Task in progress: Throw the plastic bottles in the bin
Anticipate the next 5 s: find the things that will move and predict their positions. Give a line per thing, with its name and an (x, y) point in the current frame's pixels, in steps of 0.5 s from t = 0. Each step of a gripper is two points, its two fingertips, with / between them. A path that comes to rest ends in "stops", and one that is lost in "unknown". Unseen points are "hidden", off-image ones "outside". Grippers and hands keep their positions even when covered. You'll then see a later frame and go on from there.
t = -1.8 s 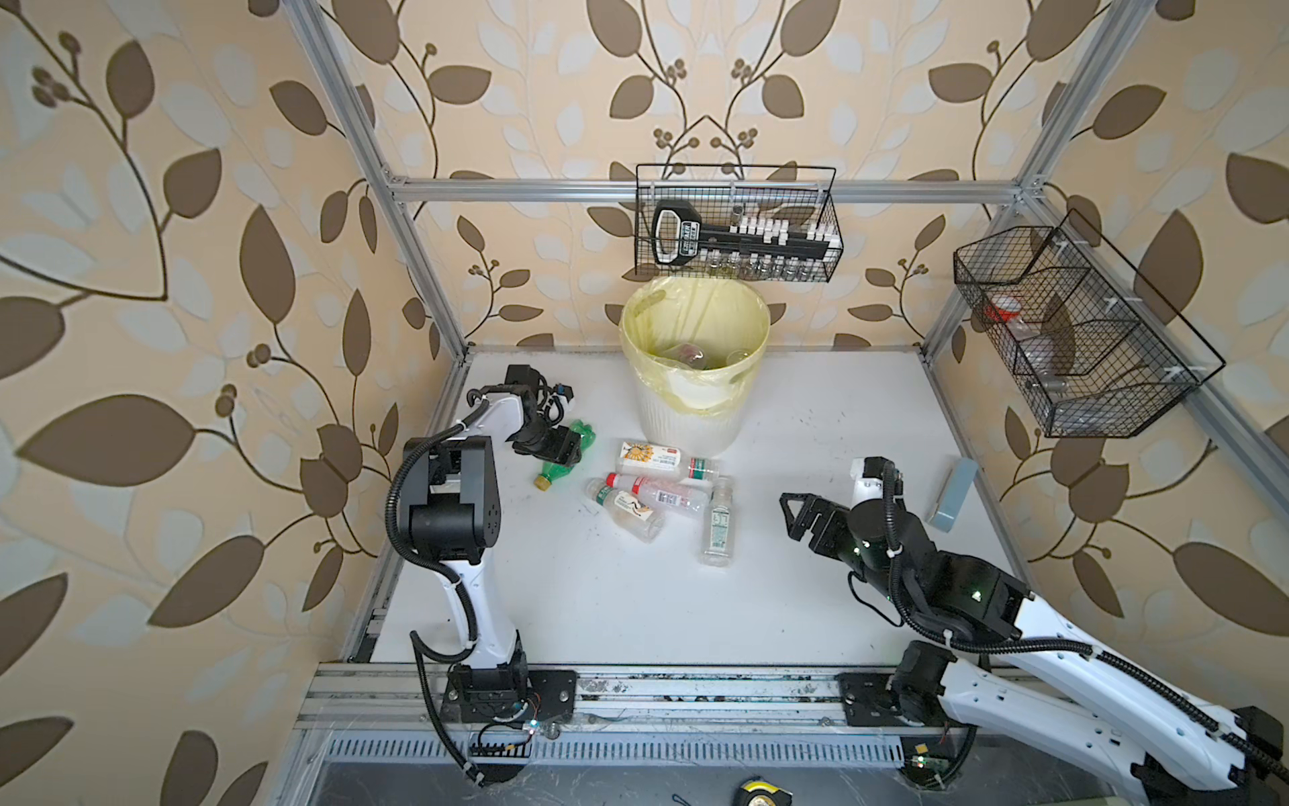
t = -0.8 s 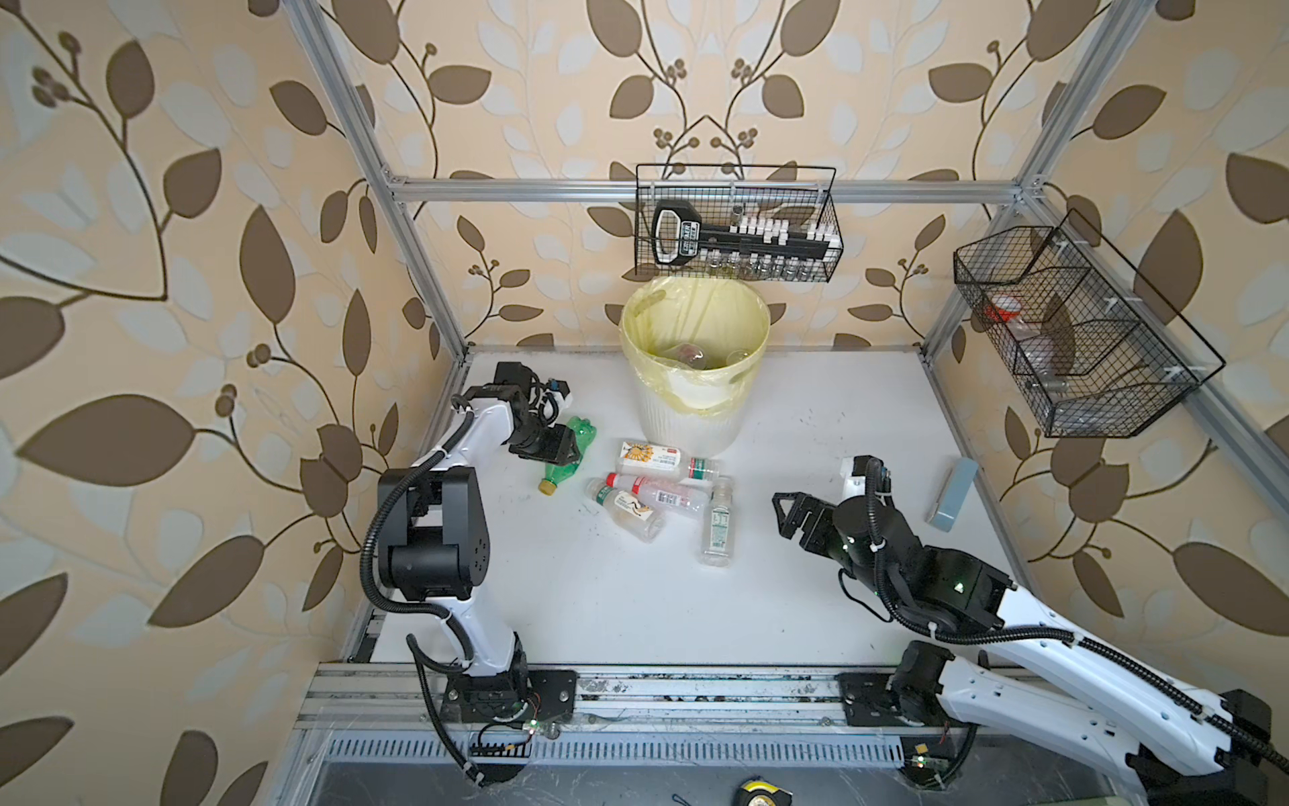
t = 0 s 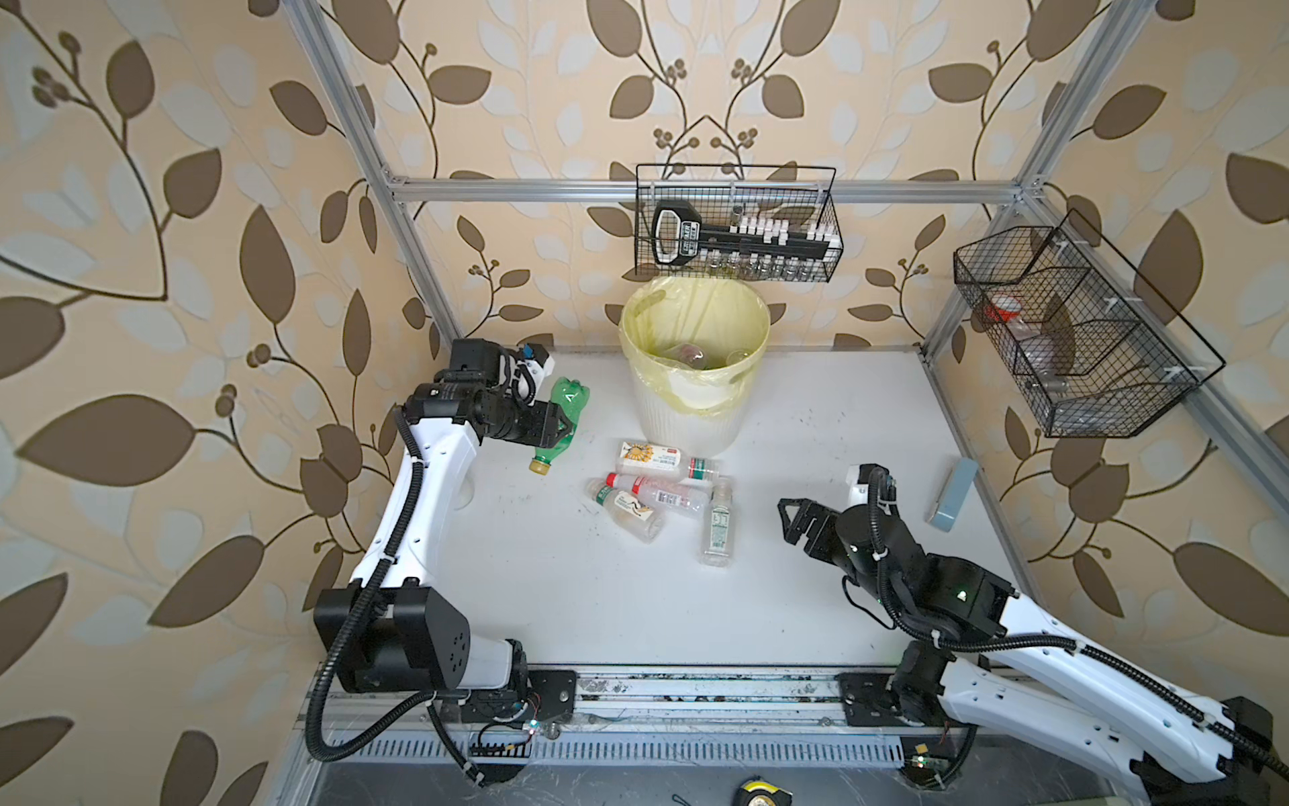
green plastic bottle with yellow cap: (560, 423) (555, 405) (580, 378) (670, 307) (687, 340) stops
robot's left gripper: (544, 423)/(570, 427) (536, 411)/(565, 417) (547, 373)/(574, 375) (624, 298)/(671, 299) (570, 296)/(627, 307) (550, 389)/(604, 406) (525, 441)/(577, 454) (498, 462)/(550, 467) (507, 464)/(556, 469) stops
robot's right gripper: (781, 504)/(827, 522) (782, 503)/(828, 521) (785, 504)/(831, 522) (789, 504)/(835, 523) (780, 511)/(828, 528) (774, 513)/(818, 531) (751, 517)/(804, 529) (734, 517)/(786, 527) (710, 522)/(761, 529) (701, 532)/(748, 537) (700, 535)/(732, 539)

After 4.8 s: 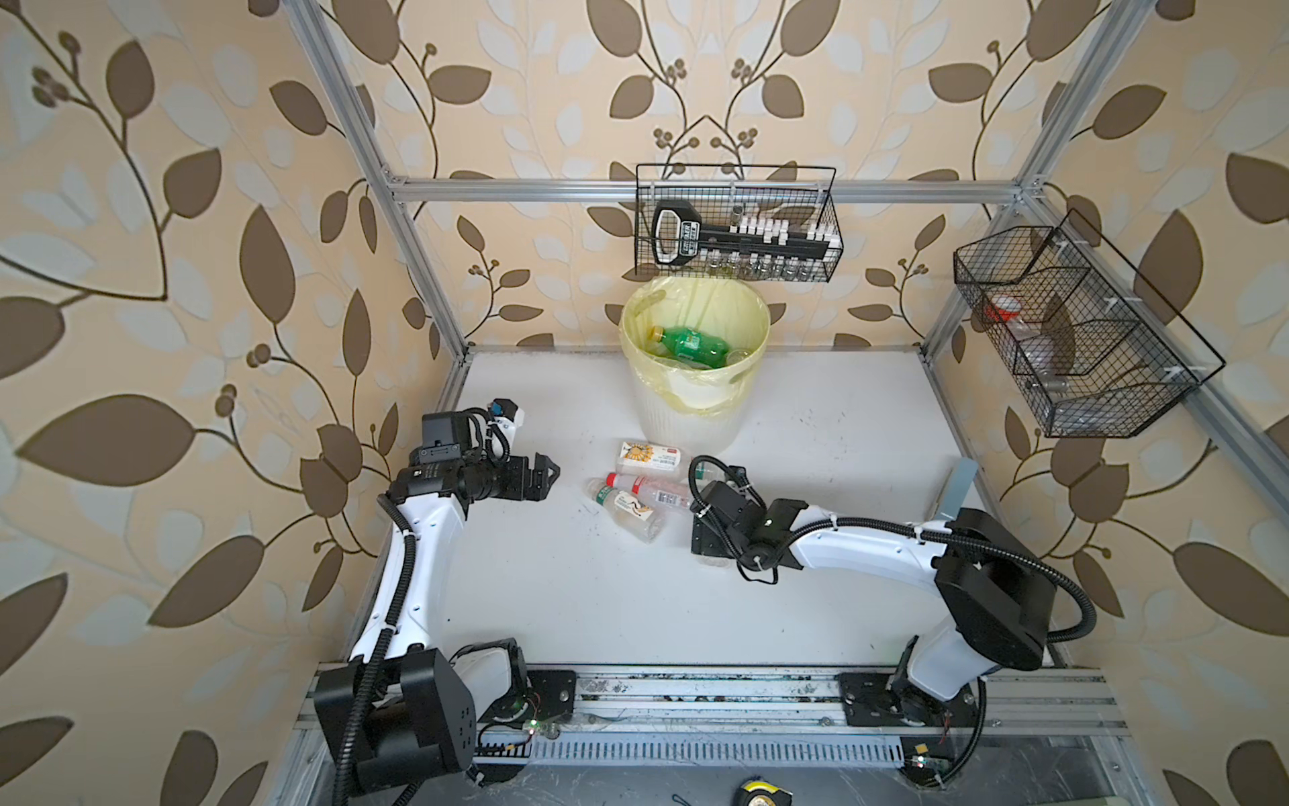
clear bottle with white cap: (717, 522) (717, 522) (723, 520) (735, 509) (751, 483) (769, 442) (777, 387) (770, 344) (752, 332) (721, 345) (700, 347)
robot's right gripper: (695, 533)/(737, 537) (701, 535)/(730, 539) (711, 538)/(738, 542) (724, 525)/(750, 530) (737, 509)/(763, 514) (757, 465)/(782, 471) (758, 423)/(782, 428) (763, 387)/(786, 393) (751, 386)/(774, 393) (694, 301)/(741, 318) (749, 365)/(792, 376)

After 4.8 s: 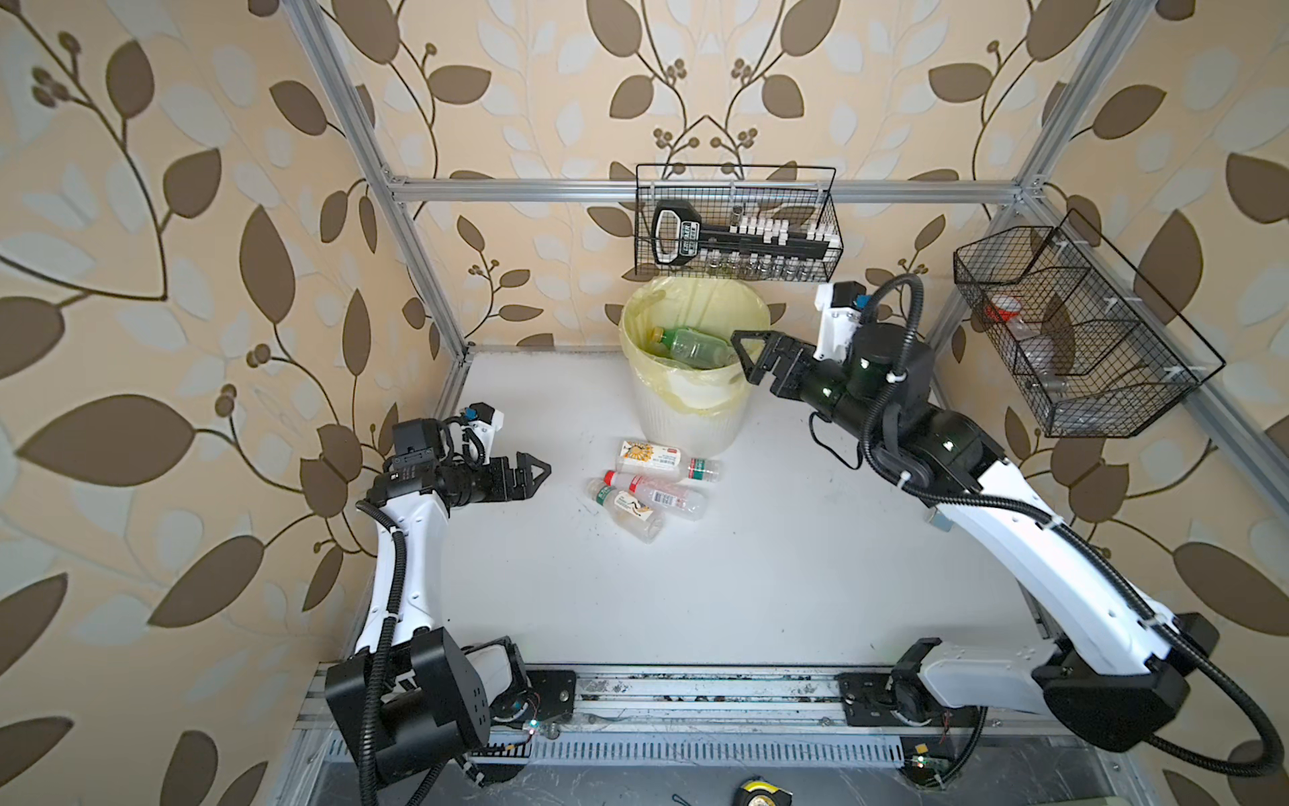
robot's left gripper: (506, 472)/(548, 469) (504, 472)/(547, 469) (506, 476)/(547, 465) (530, 476)/(573, 460) (554, 483)/(601, 468) (575, 496)/(621, 477) (591, 507)/(639, 491) (613, 507)/(661, 498) (605, 513)/(654, 508) (596, 507)/(645, 508) (599, 517)/(643, 516)
robot's right gripper: (734, 335)/(779, 348) (746, 403)/(790, 413) (768, 447)/(812, 460) (786, 470)/(829, 486) (800, 479)/(844, 499) (803, 485)/(848, 506) (804, 481)/(850, 503) (809, 479)/(854, 502) (813, 478)/(857, 502) (819, 480)/(863, 505) (823, 483)/(867, 507)

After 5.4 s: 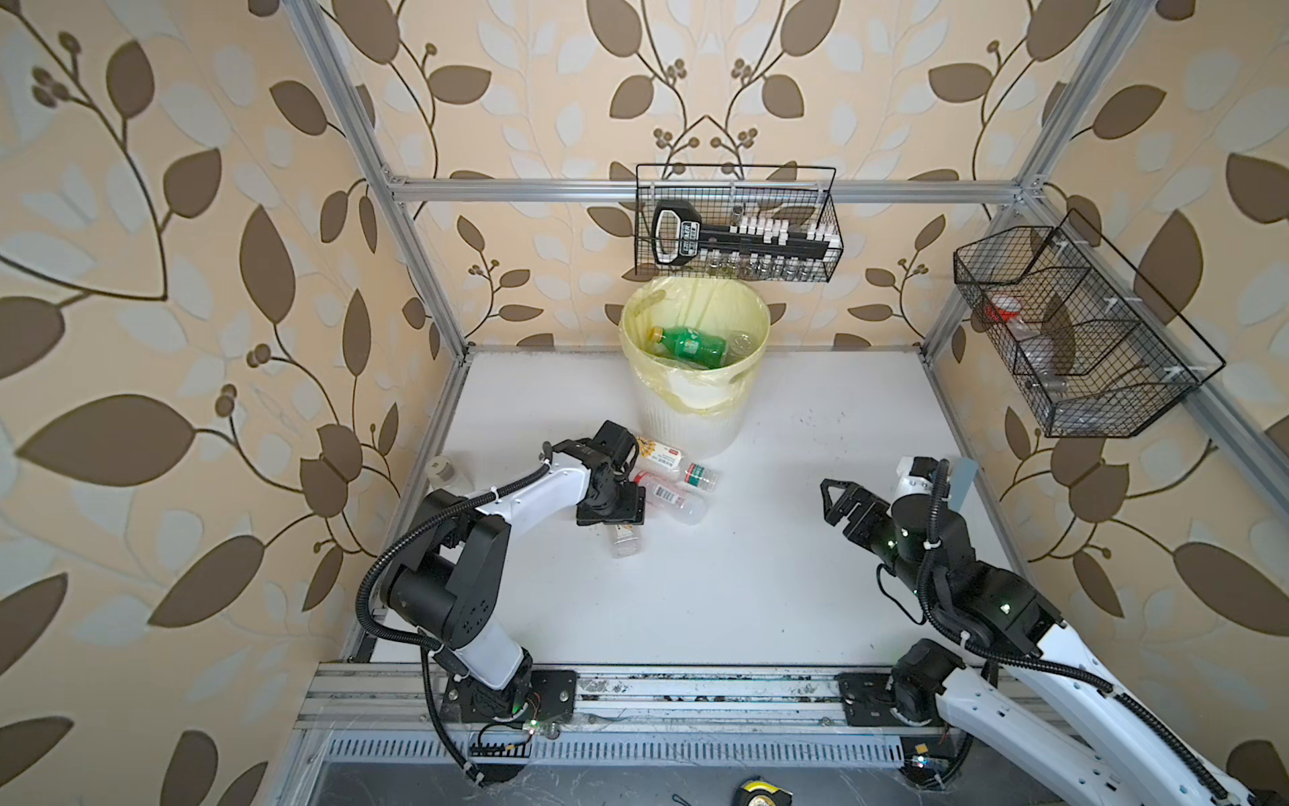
square clear bottle with green neck band: (622, 520) (611, 511) (584, 490) (573, 430) (562, 370) (560, 359) (581, 331) (614, 313) (695, 345) stops
robot's left gripper: (603, 518)/(641, 517) (601, 506)/(633, 507) (571, 486)/(601, 480) (552, 432)/(577, 420) (548, 366)/(569, 351) (546, 363)/(566, 348) (542, 379)/(564, 365) (617, 297)/(643, 285) (629, 288)/(675, 272) (543, 333)/(592, 321) (547, 402)/(596, 399)
robot's right gripper: (824, 483)/(867, 509) (829, 490)/(871, 516) (828, 495)/(868, 521) (825, 505)/(865, 532) (819, 508)/(859, 534) (819, 507)/(859, 533) (819, 507)/(859, 533) (818, 506)/(858, 533) (820, 508)/(861, 535) (778, 499)/(827, 512) (749, 500)/(801, 502)

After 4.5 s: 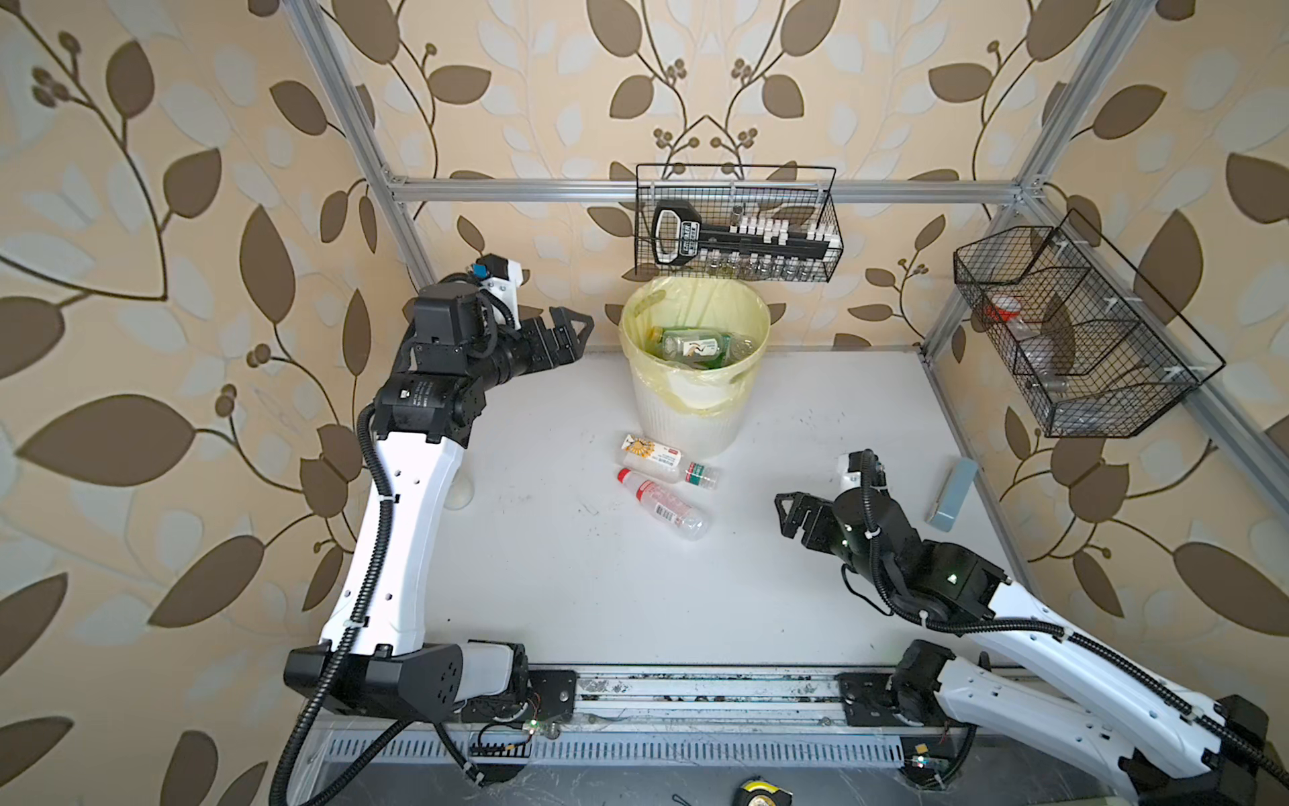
robot's left gripper: (543, 333)/(592, 321) (547, 402)/(596, 399) (550, 443)/(597, 452) (552, 468)/(597, 484) (555, 475)/(598, 490) (547, 479)/(589, 487) (537, 479)/(577, 482) stops
robot's right gripper: (778, 499)/(827, 512) (749, 500)/(801, 502) (727, 505)/(780, 495) (716, 508)/(767, 495) (698, 520)/(748, 505) (672, 518)/(720, 499) (658, 522)/(704, 501) (659, 523)/(701, 502) (659, 526)/(694, 506) (663, 530)/(685, 516) (652, 546)/(672, 531)

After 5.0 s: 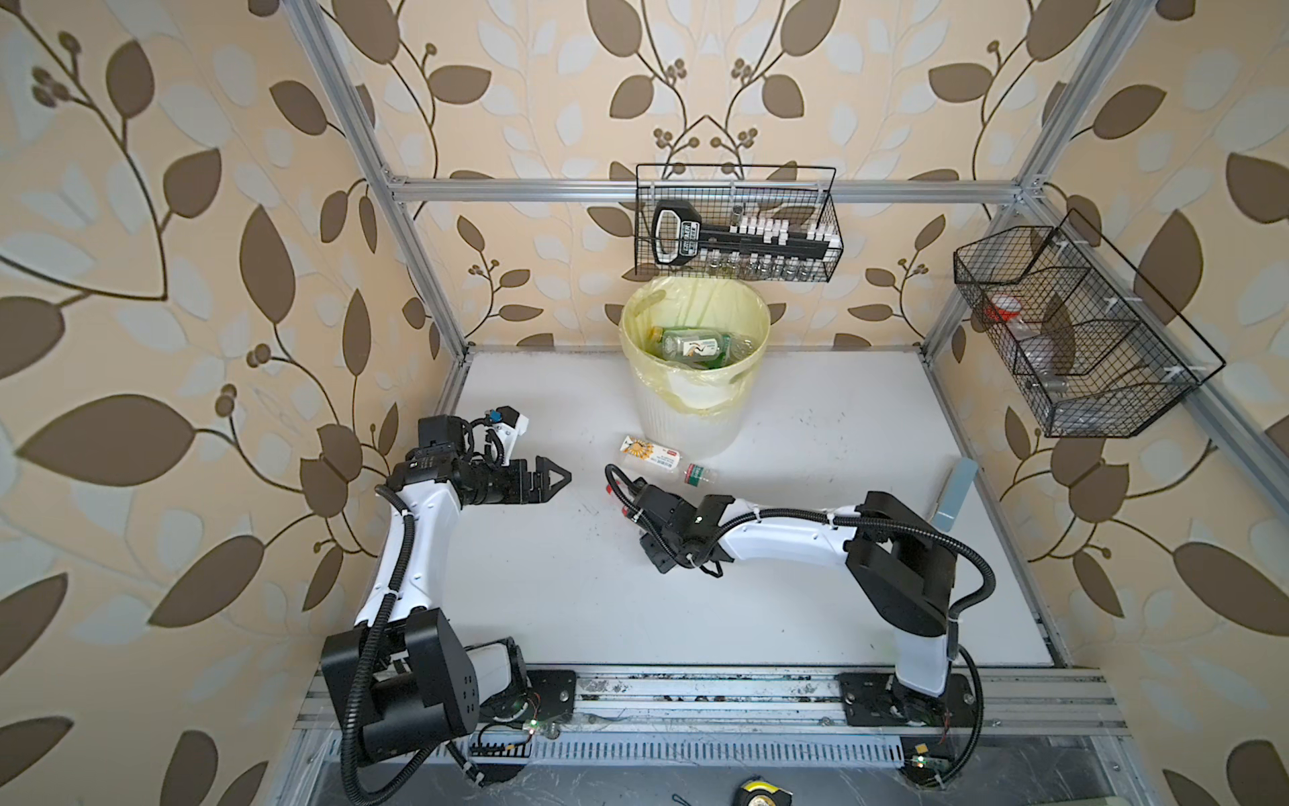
clear bottle with red cap: (647, 518) (652, 514) (661, 487) (682, 454) (717, 393) (761, 388) (762, 341) (714, 321) (684, 316) (676, 314) (673, 314)
robot's left gripper: (530, 479)/(568, 477) (527, 479)/(566, 476) (527, 478)/(565, 475) (524, 478)/(562, 475) (523, 478)/(561, 474) (521, 478)/(559, 474) (520, 479)/(558, 474) (519, 480)/(557, 475) (519, 481)/(557, 475) (517, 475)/(555, 471) (544, 451)/(581, 466)
robot's right gripper: (652, 546)/(672, 531) (657, 544)/(678, 531) (659, 523)/(679, 513) (678, 498)/(698, 490) (708, 446)/(729, 442) (750, 421)/(769, 417) (756, 427)/(776, 425) (692, 330)/(749, 326) (756, 376)/(810, 370) (762, 447)/(812, 443) (779, 475)/(826, 477)

